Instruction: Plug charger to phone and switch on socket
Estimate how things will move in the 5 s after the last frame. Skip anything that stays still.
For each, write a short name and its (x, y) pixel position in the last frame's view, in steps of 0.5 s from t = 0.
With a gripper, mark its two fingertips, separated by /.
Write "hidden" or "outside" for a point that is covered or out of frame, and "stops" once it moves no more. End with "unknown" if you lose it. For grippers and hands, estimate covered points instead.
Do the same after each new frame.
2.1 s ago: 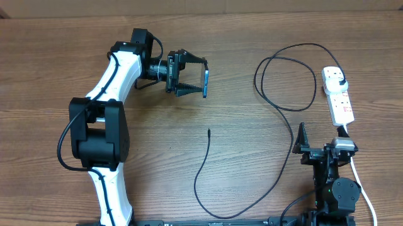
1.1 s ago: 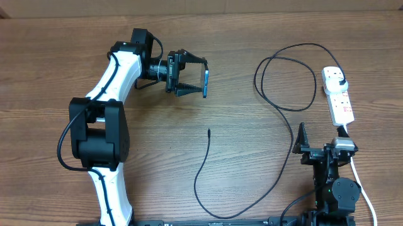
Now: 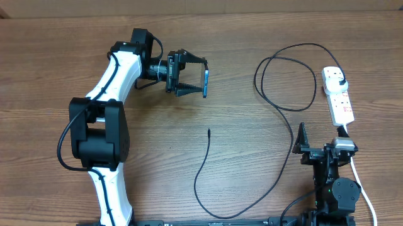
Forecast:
blue Galaxy phone: (205, 81) (205, 82) (203, 83) (203, 85) (202, 85) (201, 86) (201, 86) (200, 87) (201, 90) (206, 92) (216, 97)
robot's left gripper: (204, 86)/(206, 62) (203, 87)/(206, 63) (200, 88)/(206, 67) (198, 89)/(205, 70) (198, 90)/(205, 70) (198, 90)/(205, 70) (197, 90)/(204, 70) (195, 91)/(203, 72) (197, 95)/(207, 76) (202, 99)/(212, 80) (213, 106)/(222, 86)
robot's right gripper: (303, 124)/(339, 126) (303, 124)/(339, 126) (303, 124)/(339, 127) (304, 123)/(341, 125) (310, 120)/(349, 122) (306, 104)/(343, 106) (292, 78)/(314, 89) (277, 70)/(286, 85) (243, 87)/(255, 101) (221, 96)/(237, 104) (223, 100)/(241, 108)

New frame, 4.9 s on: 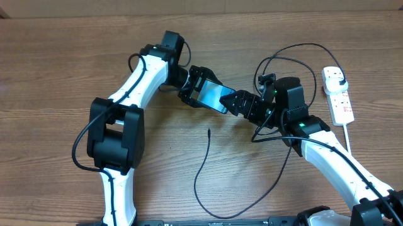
blue Galaxy phone: (214, 96) (222, 102) (227, 103) (231, 105) (236, 107) (237, 107) (237, 107) (238, 107) (241, 107) (243, 103) (245, 89)
robot's left gripper: (211, 105)/(220, 85) (220, 111)/(230, 91) (228, 114)/(238, 94) (230, 115)/(240, 95) (235, 116)/(244, 96) (235, 116)/(245, 96) (235, 116)/(245, 96) (235, 116)/(245, 96) (233, 119)/(247, 92) (213, 105)/(226, 77) (194, 79)/(208, 49)
robot's right gripper: (222, 100)/(240, 108) (227, 104)/(244, 112) (231, 104)/(247, 111) (237, 105)/(246, 109) (240, 106)/(245, 109) (241, 107)/(244, 108) (243, 107)/(244, 108) (243, 107)/(244, 107) (244, 108)/(244, 108) (251, 102)/(251, 102) (251, 89)/(251, 89)

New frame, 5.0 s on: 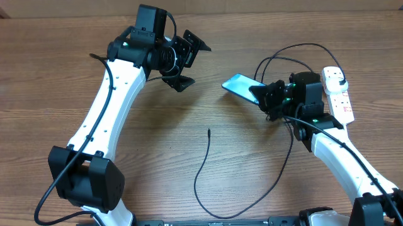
blue Galaxy phone: (245, 89) (236, 81) (229, 73) stops
robot's left gripper: (194, 79)/(208, 49) (194, 77)/(208, 47) (200, 81)/(214, 50) (206, 82)/(220, 51) (211, 84)/(225, 54) (214, 83)/(227, 53) (217, 83)/(231, 53) (220, 80)/(230, 58) (222, 76)/(229, 62) (224, 73)/(227, 65) (226, 69)/(227, 66)
robot's right gripper: (251, 89)/(251, 89) (244, 84)/(244, 84) (235, 77)/(235, 77) stops

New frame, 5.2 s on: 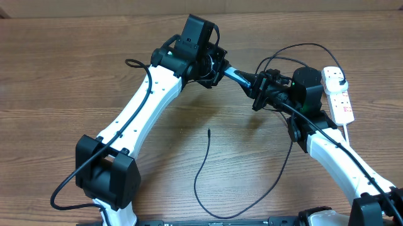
blue Galaxy phone: (228, 72) (227, 73) (224, 72) (221, 72) (190, 65) (165, 59) (154, 56) stops
robot's left gripper: (226, 69)/(227, 66) (226, 70)/(226, 68) (226, 70)/(227, 70) (210, 64)/(211, 64) (180, 57)/(180, 57) (167, 51)/(167, 50) (152, 47)/(152, 46) stops
robot's right gripper: (235, 76)/(235, 76) (234, 75)/(233, 79) (235, 69)/(230, 86) (237, 61)/(228, 92) (241, 60)/(232, 91) (238, 62)/(236, 87) (234, 62)/(247, 84) (207, 121)/(236, 127) (201, 141)/(230, 143) (199, 139)/(227, 141) (198, 139)/(226, 140)

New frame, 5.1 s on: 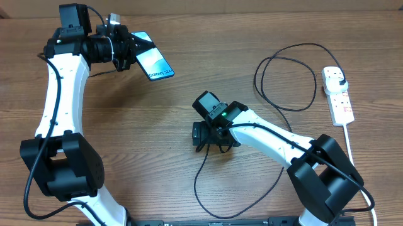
blue Galaxy phone: (152, 56) (152, 56) (152, 56) (152, 56) (152, 56) (148, 51) (141, 43) (136, 32) (136, 26) (148, 25) (150, 25)
black charger cable: (277, 112) (277, 112) (277, 112) (277, 112) (277, 112) (275, 111) (272, 109) (269, 106) (265, 103) stops
robot's left gripper: (152, 46)/(153, 46) (152, 46)/(153, 46) (152, 46)/(153, 46) (152, 46)/(153, 46) (153, 46)/(153, 46) (153, 46)/(153, 46) (142, 34)/(142, 34) (140, 16)/(140, 15) (138, 7)/(138, 6) (151, 6)/(151, 6) (154, 7)/(154, 6)
robot's right gripper: (199, 139)/(226, 140) (202, 141)/(227, 142) (204, 140)/(227, 140) (208, 139)/(220, 139) (211, 140)/(211, 140) (211, 141)/(211, 141) (194, 129)/(194, 129) (179, 103)/(179, 103) (173, 85)/(173, 85) (172, 79)/(172, 79) (171, 76)/(171, 76)

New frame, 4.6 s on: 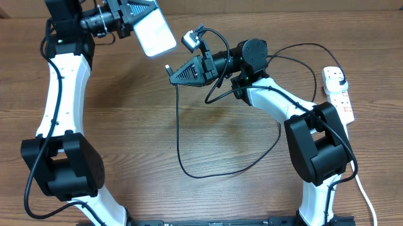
blue Galaxy phone: (150, 25) (151, 25) (154, 27) (157, 29) (157, 28) (159, 28) (161, 28) stops
robot's left gripper: (154, 7)/(154, 6) (154, 7)/(154, 7) (161, 8)/(161, 8) (162, 10)/(162, 10) (162, 10)/(162, 10) (160, 9)/(160, 9) (160, 10)/(160, 9) (166, 10)/(166, 10) stops
robot's right gripper: (172, 79)/(172, 79) (171, 76)/(171, 76) (171, 76)/(171, 76) (171, 76)/(171, 76) (173, 74)/(173, 74) (179, 70)/(179, 70) stops

